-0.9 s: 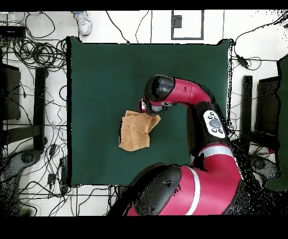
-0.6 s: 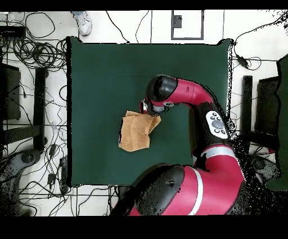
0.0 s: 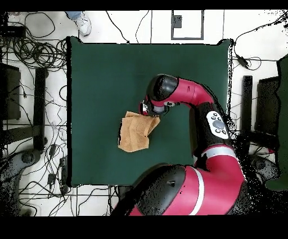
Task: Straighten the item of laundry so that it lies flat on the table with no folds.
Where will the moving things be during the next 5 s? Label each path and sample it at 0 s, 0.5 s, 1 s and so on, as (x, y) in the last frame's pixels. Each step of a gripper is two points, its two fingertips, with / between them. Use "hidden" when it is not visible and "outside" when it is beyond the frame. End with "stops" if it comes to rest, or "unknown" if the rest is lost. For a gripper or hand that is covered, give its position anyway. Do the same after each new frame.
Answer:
tan towel: (136, 131) (136, 132) (134, 134) (132, 138) (131, 139) stops
gripper: (147, 117)/(147, 117) (147, 117)/(147, 117) (146, 121)/(146, 121) (143, 127)/(143, 127) (142, 129)/(142, 129) (141, 129)/(141, 129) (140, 131)/(140, 131) (141, 132)/(141, 132) (141, 131)/(141, 131) (141, 130)/(141, 130) (135, 129)/(143, 130)

